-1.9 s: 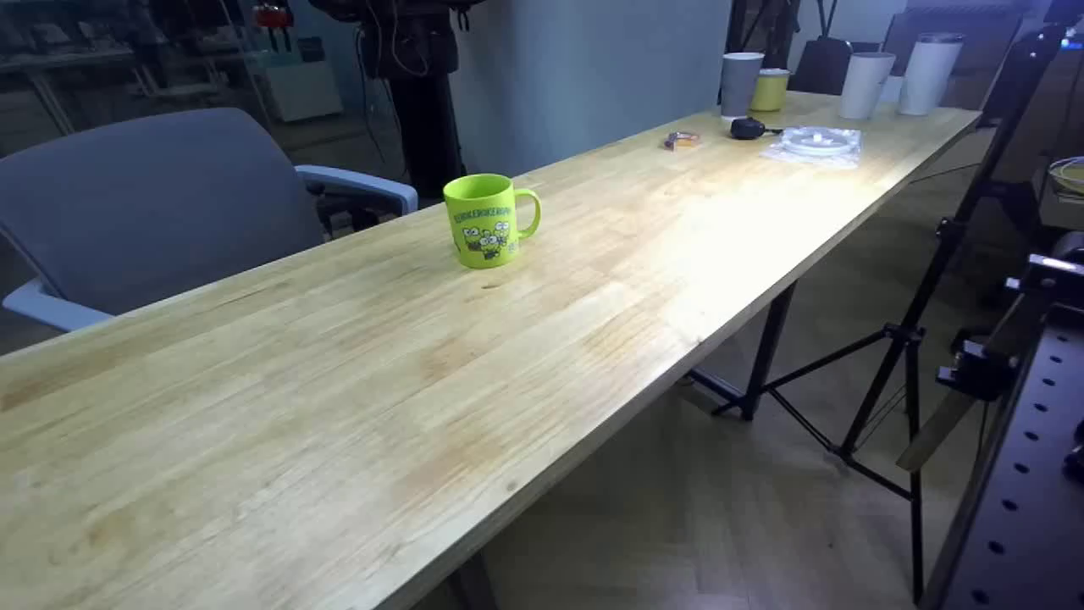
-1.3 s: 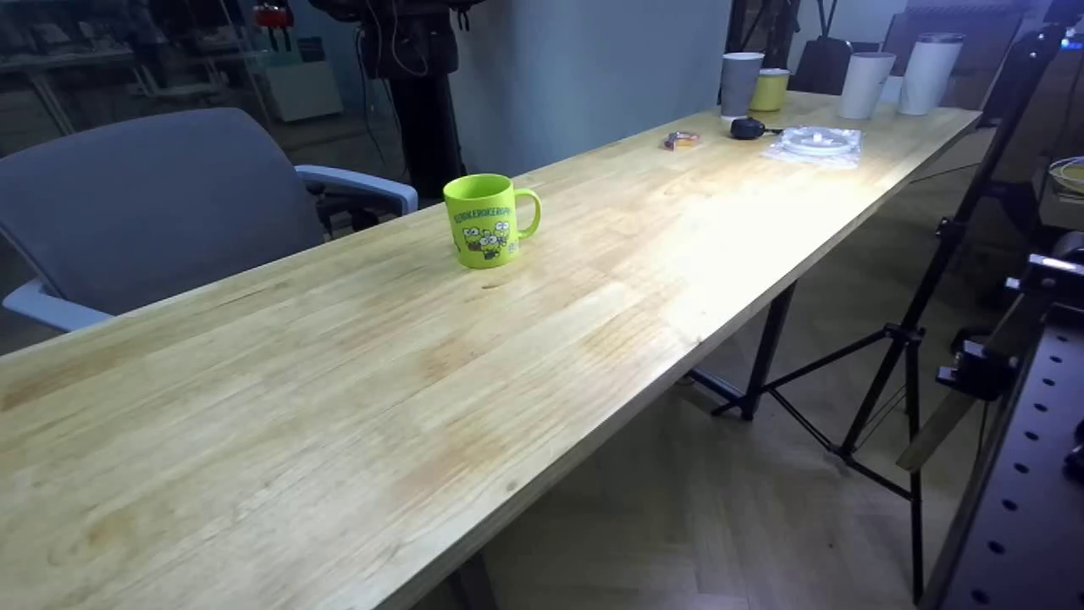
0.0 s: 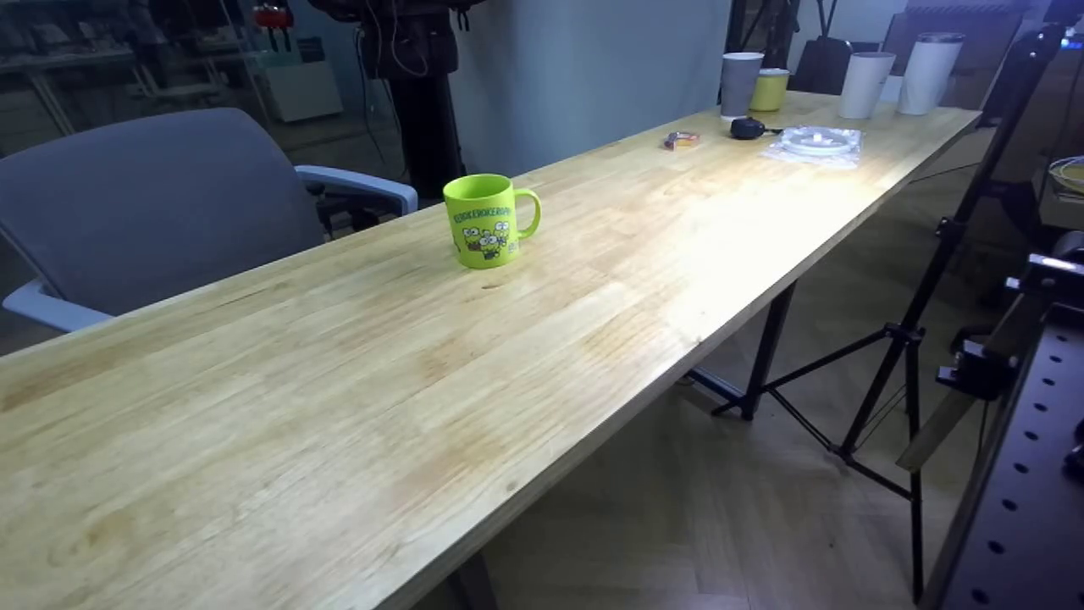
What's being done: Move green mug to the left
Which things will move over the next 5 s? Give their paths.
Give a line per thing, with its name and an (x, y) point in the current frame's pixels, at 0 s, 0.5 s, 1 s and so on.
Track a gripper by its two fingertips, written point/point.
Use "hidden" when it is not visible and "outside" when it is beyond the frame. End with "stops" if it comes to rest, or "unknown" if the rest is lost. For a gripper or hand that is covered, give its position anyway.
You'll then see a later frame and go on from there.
gripper: outside outside outside outside outside outside outside (472, 47)/(423, 55) (491, 83)/(445, 92) (489, 79)/(443, 88) (476, 122)/(431, 137)

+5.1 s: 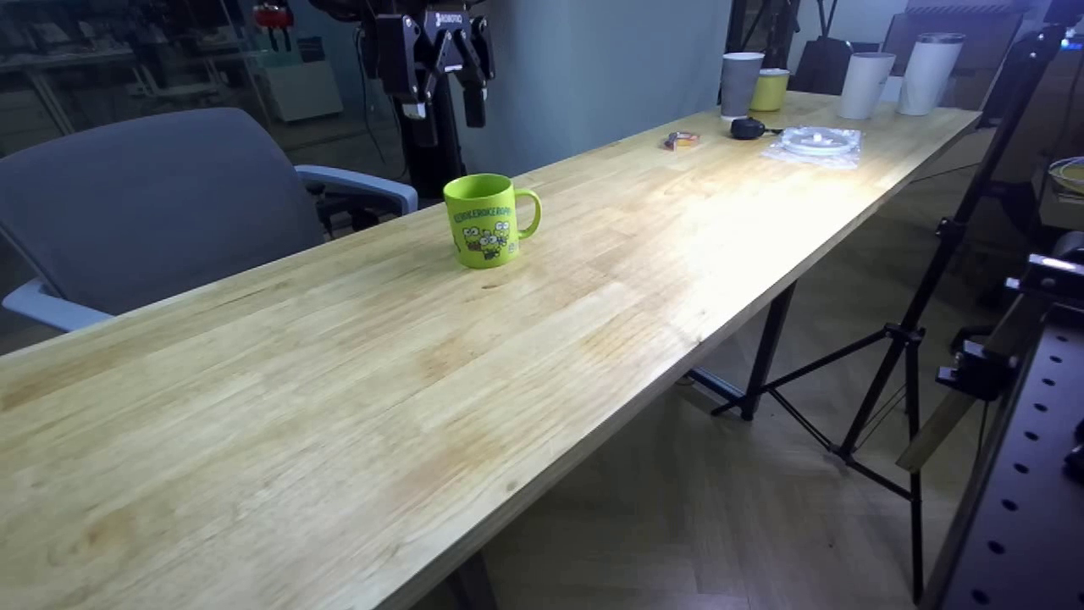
green cartoon mug: (488, 220) (488, 220) (488, 220) (488, 220) (488, 220) (488, 220) (491, 218) (498, 211) (503, 202) (489, 189) (456, 186)
gripper: (475, 129)/(431, 146) (486, 169)/(446, 190) (511, 180)/(482, 207) (515, 186)/(488, 214) (504, 176)/(476, 203) (495, 193)/(467, 222) (496, 221)/(477, 242) (492, 228)/(487, 233) (485, 212)/(482, 215) (472, 198)/(468, 201) (433, 195)/(429, 198)

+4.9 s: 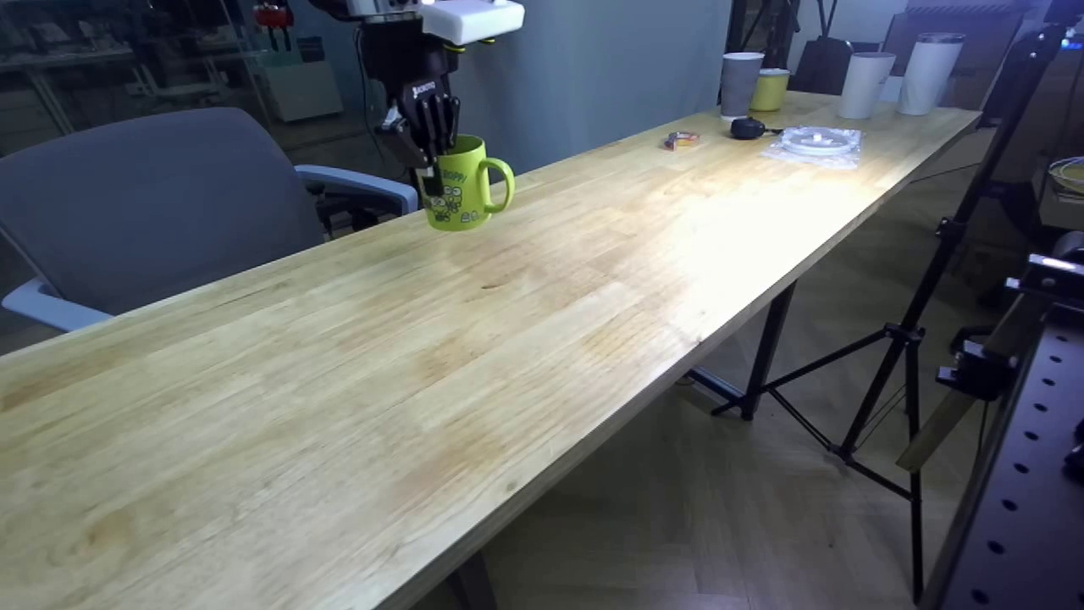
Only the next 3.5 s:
green cartoon mug: (462, 183) (411, 206) (373, 234) (368, 265) (371, 278) stops
gripper: (440, 194)/(436, 197) (385, 215)/(380, 218) (345, 247)/(341, 251) (346, 284)/(342, 289) (353, 295)/(349, 300) (374, 277)/(357, 304) (365, 224)/(332, 268) (329, 124)/(285, 160)

